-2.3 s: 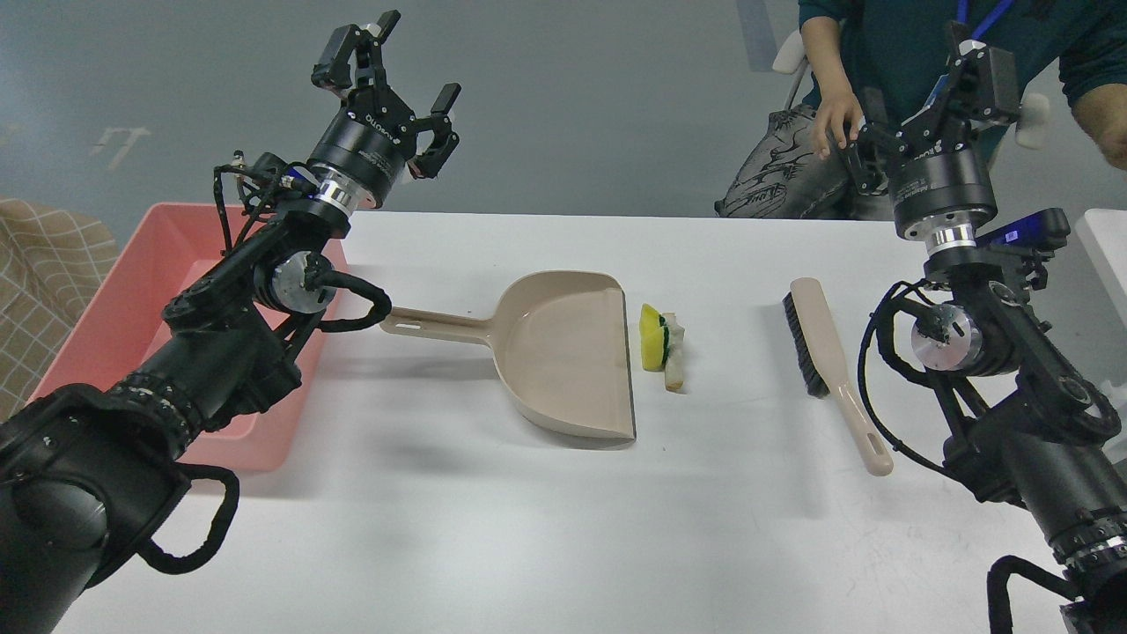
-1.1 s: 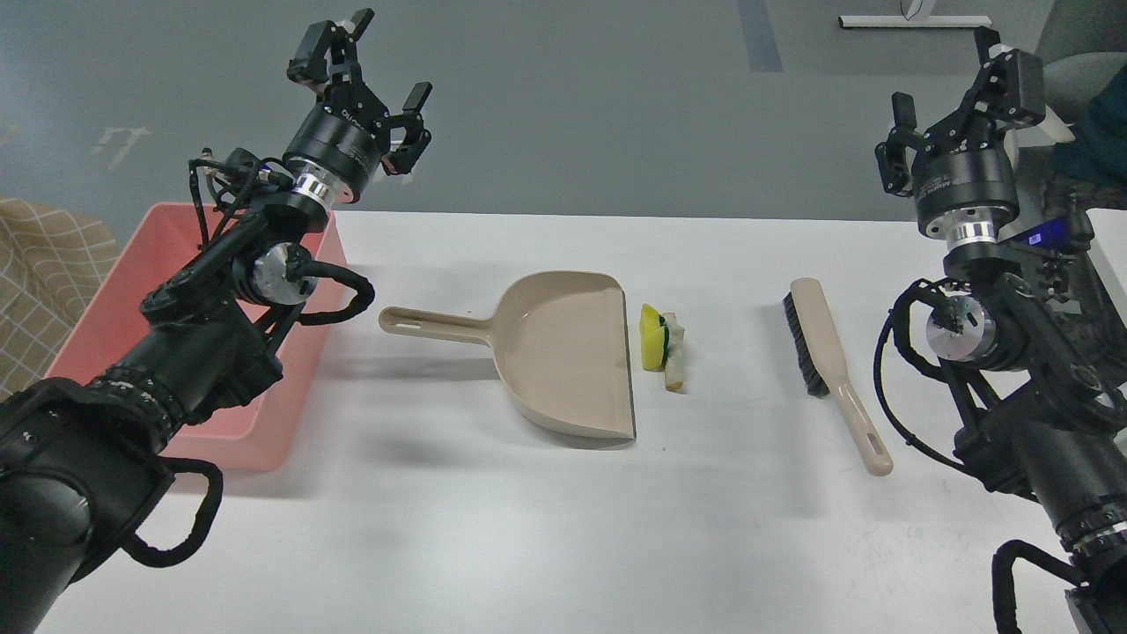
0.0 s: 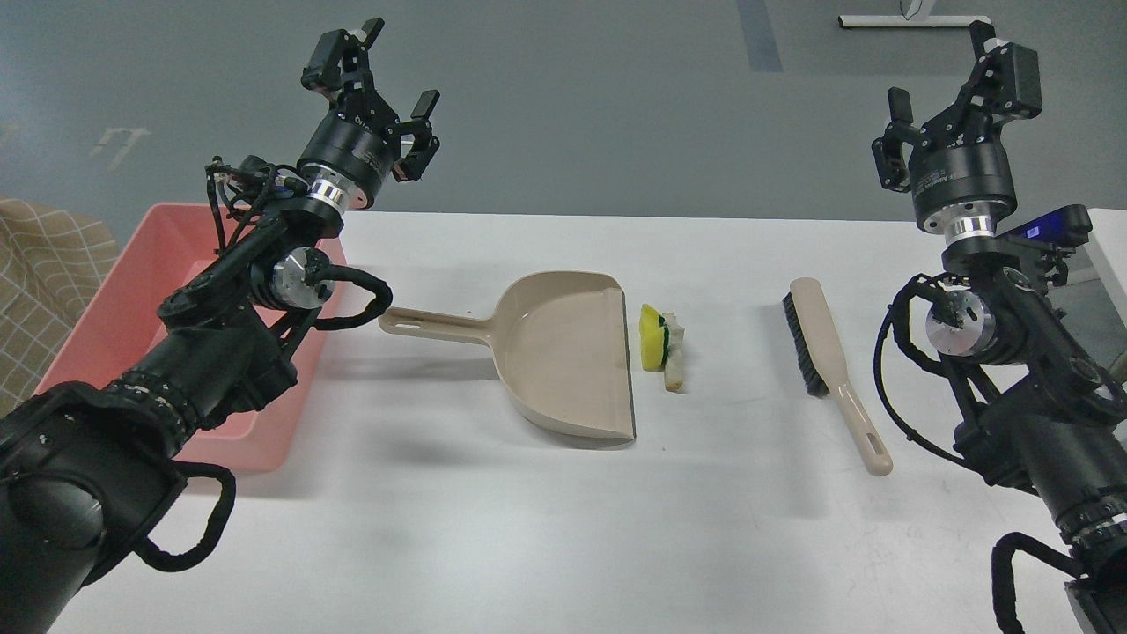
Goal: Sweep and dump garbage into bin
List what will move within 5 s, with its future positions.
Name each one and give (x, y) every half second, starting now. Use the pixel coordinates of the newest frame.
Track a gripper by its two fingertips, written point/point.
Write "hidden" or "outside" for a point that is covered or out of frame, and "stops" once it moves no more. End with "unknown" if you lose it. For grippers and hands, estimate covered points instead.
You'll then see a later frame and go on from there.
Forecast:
robot's left gripper: (370, 25)/(423, 90) outside/(429, 71) (374, 104)/(378, 166) (418, 270)/(399, 304) (438, 305)/(415, 340) (426, 317)/(403, 354) (431, 296)/(408, 334) (436, 292)/(415, 324) (433, 286)/(419, 308) (425, 302)/(425, 302) (425, 296)/(425, 296)
robot's right gripper: (980, 28)/(901, 87) (982, 14)/(901, 75) (978, 16)/(898, 78) (973, 30)/(895, 90) (974, 32)/(896, 91) (974, 31)/(896, 90) (972, 36)/(895, 95) (971, 38)/(894, 97) (972, 37)/(895, 96) (982, 42)/(907, 102) (972, 141)/(958, 204)

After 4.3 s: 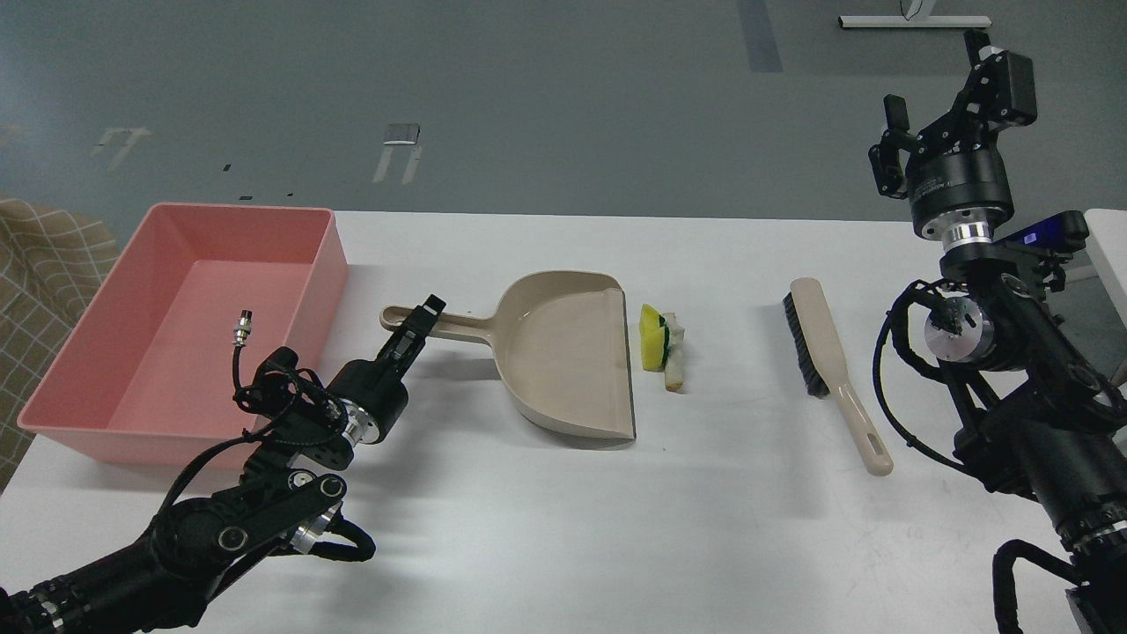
beige hand brush: (829, 363) (829, 363) (829, 363) (829, 363) (829, 363) (829, 363) (829, 363) (827, 363) (817, 359) (789, 340) (684, 364)
yellow-green sponge: (655, 338) (655, 338) (655, 338) (655, 338) (655, 338) (655, 338) (655, 338) (655, 338) (655, 338) (653, 338) (630, 340)
robot's left gripper: (425, 303)/(425, 303) (424, 298)/(424, 298) (426, 290)/(426, 290) (426, 287)/(426, 287) (427, 280)/(427, 280) stops
robot's right gripper: (975, 36)/(898, 95) (971, 89)/(934, 156) (987, 274)/(1012, 319) (916, 369)/(959, 394) (851, 407)/(896, 425) (831, 420)/(866, 434) (827, 431)/(854, 440) (833, 430)/(844, 434) (844, 433)/(844, 433) (813, 425)/(813, 425) (697, 447)/(697, 447)

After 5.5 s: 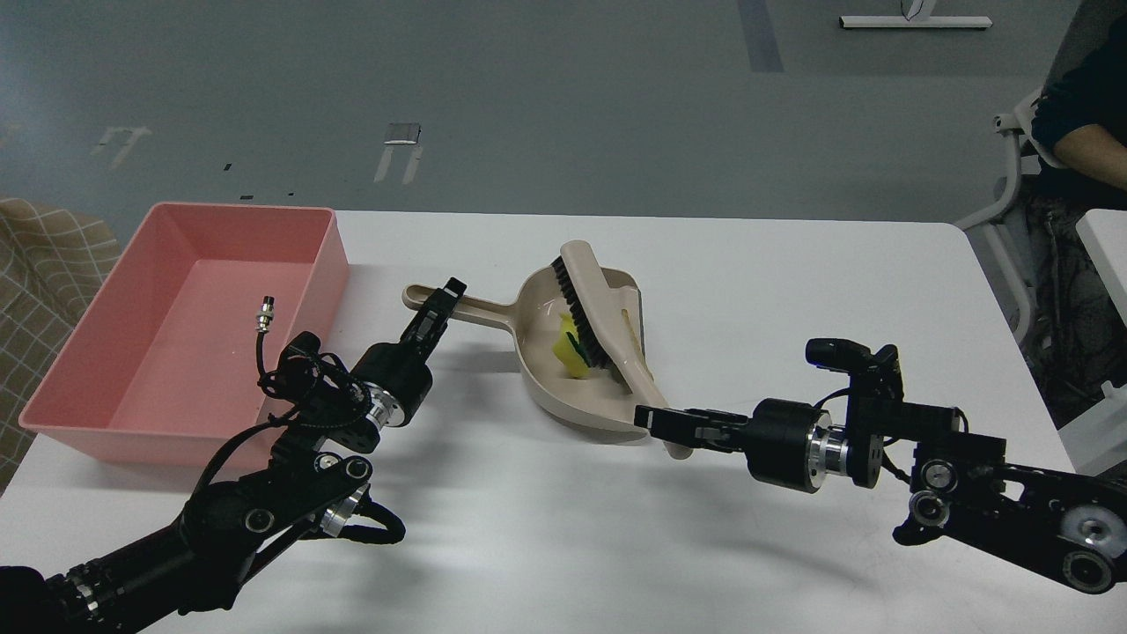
beige dustpan: (565, 342) (557, 312) (453, 199) (230, 152) (174, 247) (238, 182) (303, 116) (502, 196) (557, 281) (560, 320) (560, 329)
beige hand brush: (613, 336) (801, 236) (889, 319) (872, 331) (852, 331) (846, 331) (841, 331) (841, 334) (838, 340) (836, 344) (832, 349)
yellow-green sponge: (572, 347) (581, 312) (479, 192) (256, 145) (191, 255) (224, 303) (257, 352) (262, 365) stops
piece of white bread: (611, 347) (620, 315) (519, 189) (302, 141) (239, 263) (261, 292) (282, 321) stops
robot's left gripper: (447, 286)/(447, 286) (428, 273)/(428, 273) (302, 179)/(302, 179) (23, 159)/(23, 159) outside outside outside (395, 116)/(395, 116) (434, 205)/(434, 205) (446, 239)/(442, 250) (467, 268)/(445, 306)
robot's right gripper: (638, 417)/(638, 417) (817, 320)/(817, 320) (903, 397)/(903, 397) (887, 405)/(887, 405) (866, 406)/(866, 406) (864, 404)/(864, 404) (858, 404)/(858, 404) (858, 410)/(858, 410) (854, 414)/(854, 414) (853, 418)/(853, 418) (845, 420)/(845, 420)

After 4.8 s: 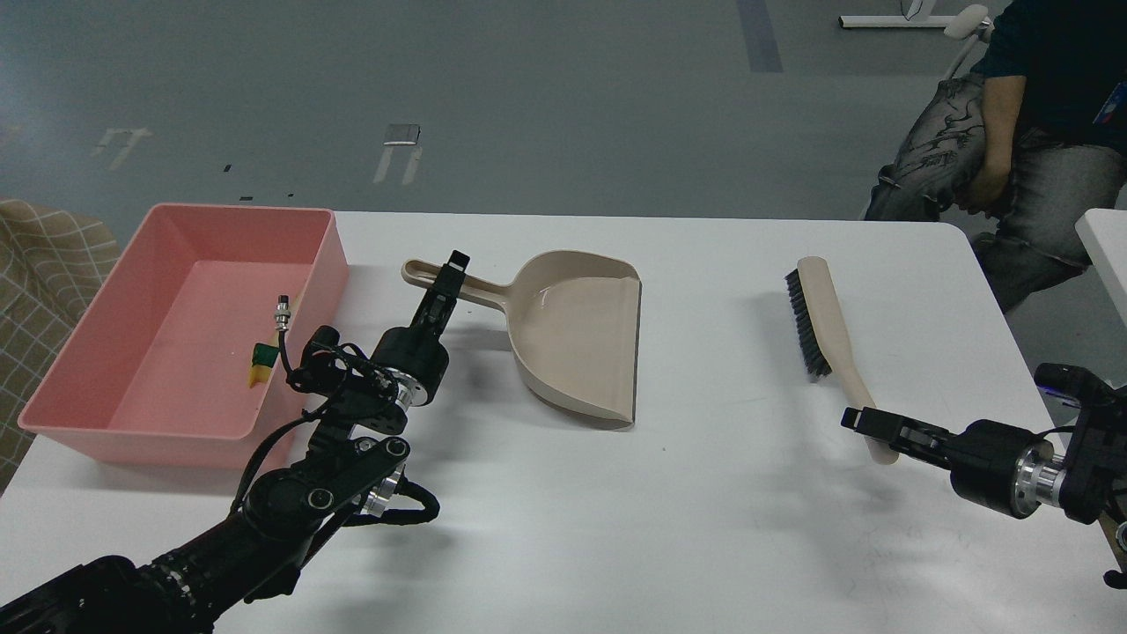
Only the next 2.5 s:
robot's left gripper: (456, 248)/(437, 288) (462, 286)/(441, 323) (447, 301)/(429, 338) (433, 291)/(422, 330) (334, 9)/(353, 78) outside
robot's right gripper: (848, 419)/(848, 419) (845, 424)/(847, 426) (836, 426)/(869, 441) (917, 386)/(963, 407) outside outside

